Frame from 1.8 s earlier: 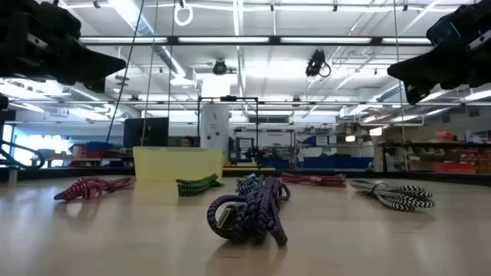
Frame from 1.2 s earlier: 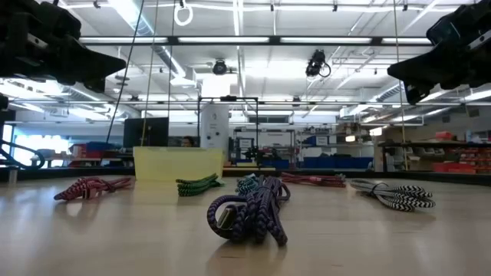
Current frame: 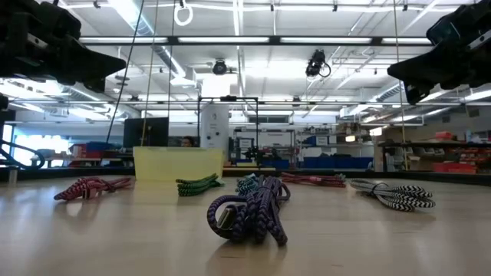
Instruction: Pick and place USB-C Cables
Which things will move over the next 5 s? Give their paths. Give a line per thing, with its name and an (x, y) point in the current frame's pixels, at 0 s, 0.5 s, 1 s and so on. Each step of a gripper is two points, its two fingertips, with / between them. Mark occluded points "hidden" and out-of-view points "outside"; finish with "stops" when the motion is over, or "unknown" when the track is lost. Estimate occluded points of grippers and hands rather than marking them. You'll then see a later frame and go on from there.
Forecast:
pink braided cable: (93, 188) (93, 188) (93, 188) (93, 188) (93, 188) (93, 188) (93, 188) (100, 188) (108, 187) (117, 187) (120, 187)
robot's left gripper: (124, 66)/(124, 65) (127, 46)/(127, 45) (126, 29)/(126, 28) (128, 15)/(127, 11) outside (145, 68)/(150, 55) (140, 90)/(151, 81) (98, 103)/(115, 98) (69, 161)/(92, 157) (71, 188)/(116, 184) (102, 182)/(141, 168)
robot's right gripper: (389, 71)/(387, 73) (389, 71)/(387, 73) (388, 65)/(386, 67) (389, 12)/(387, 15) outside outside outside outside outside outside outside

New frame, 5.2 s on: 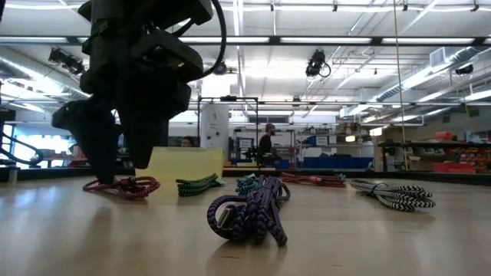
pink braided cable: (121, 187) (121, 187) (121, 187) (121, 187) (122, 187) (127, 186) (131, 185) (152, 153) (178, 113) (182, 122) (177, 141)
green braided cable: (199, 185) (199, 185) (199, 185) (199, 185) (199, 185) (203, 185) (206, 185) (212, 184) (220, 184) stops
robot's left gripper: (103, 182)/(134, 167) (90, 177)/(59, 151) (139, 135)/(105, 128) (136, 173)/(101, 178) (133, 174)/(96, 177) (137, 186)/(101, 191) (122, 196)/(114, 197) (170, 120)/(169, 119) (199, 86)/(199, 86) (190, 128)/(190, 128) (177, 148)/(176, 148)

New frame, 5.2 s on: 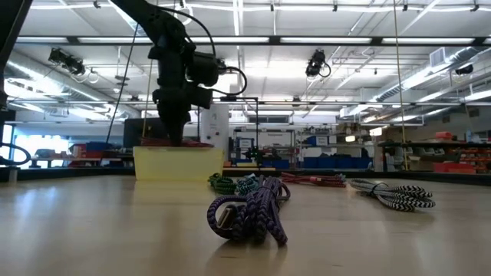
pink braided cable: (176, 143) (179, 143) (181, 143) (182, 143) (182, 149) (182, 166) (186, 173) stops
robot's left gripper: (179, 148)/(178, 148) (182, 147)/(182, 147) (184, 148)/(184, 148) (185, 148)/(185, 148) (186, 150)/(186, 150) (186, 174)/(186, 173) (192, 176)/(192, 176) (191, 176)/(191, 176) (189, 173)/(191, 172) (201, 113)/(206, 109) (208, 57)/(213, 49)

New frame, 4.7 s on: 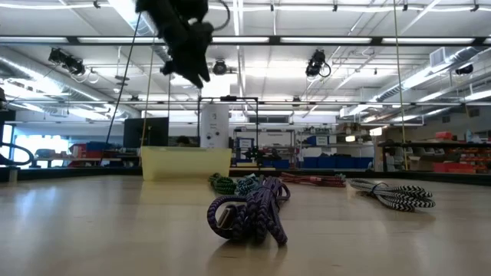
green braided cable: (222, 184) (222, 184) (222, 184) (222, 184) (222, 184) (222, 184) (222, 184) (230, 184) stops
robot's left gripper: (203, 86)/(210, 80) (213, 46)/(215, 36) (212, 34)/(212, 25) (203, 73)/(197, 68) (206, 120)/(188, 123) (225, 151)/(205, 158) (223, 163)/(202, 169) (241, 172)/(221, 180) (239, 173)/(220, 180) (233, 177)/(214, 184) (234, 183)/(215, 190)

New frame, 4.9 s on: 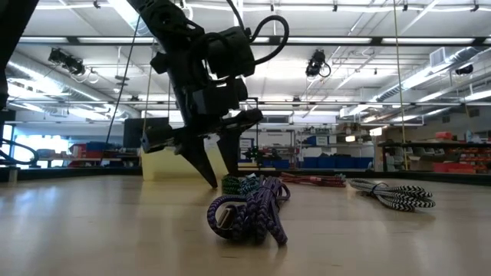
pink braided cable: (186, 174) (186, 174) (186, 174) (186, 174) (186, 174) (186, 174) (186, 174) (186, 174) (197, 175) (202, 175) (201, 175)
green braided cable: (232, 185) (234, 185) (235, 185) (241, 183) (249, 132) (229, 77) (197, 96) (192, 128) (199, 139) (204, 139) (199, 155)
teal braided cable: (250, 185) (250, 185) (250, 185) (264, 183) (279, 182) (288, 182) stops
purple braided cable: (250, 211) (250, 211) (250, 211) (261, 210) (268, 210) stops
yellow plastic bin: (186, 163) (186, 163) (186, 163) (186, 163) (186, 163) (186, 163) (186, 163) (186, 163) (197, 163) (203, 164) (202, 164)
robot's left gripper: (234, 182)/(215, 189) (234, 183)/(218, 189) (240, 181)/(221, 189) (229, 185)/(219, 189) (229, 162)/(229, 162) (227, 60)/(227, 60) (188, 92)/(188, 92) (190, 129)/(190, 129) (203, 135)/(203, 135) (205, 135)/(205, 135) (198, 149)/(198, 149)

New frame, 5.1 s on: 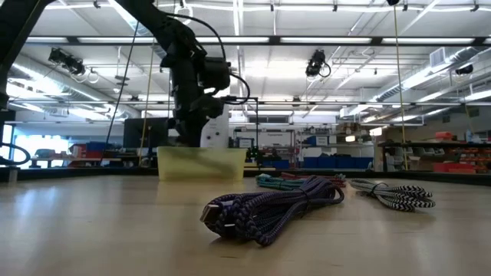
pink braided cable: (201, 175) (212, 176) (212, 176) (213, 176) (215, 176) (218, 176) (219, 176) (219, 176) (219, 176) (224, 177) (224, 177)
green braided cable: (198, 159) (211, 161) (212, 161) (213, 161) (216, 160) (220, 156) (220, 149) (221, 148) (221, 149) (222, 157) (222, 157)
yellow plastic bin: (202, 164) (213, 164) (213, 164) (213, 164) (216, 164) (219, 164) (220, 164) (220, 164) (220, 164) (225, 165) (225, 165)
robot's left gripper: (196, 154)/(196, 154) (210, 158)/(210, 158) (211, 158)/(211, 158) (211, 158)/(213, 157) (214, 158)/(220, 154) (218, 154)/(227, 147) (222, 138)/(229, 132) (224, 139)/(232, 138) (225, 144)/(234, 144) (226, 155)/(235, 155) (226, 155)/(235, 155)

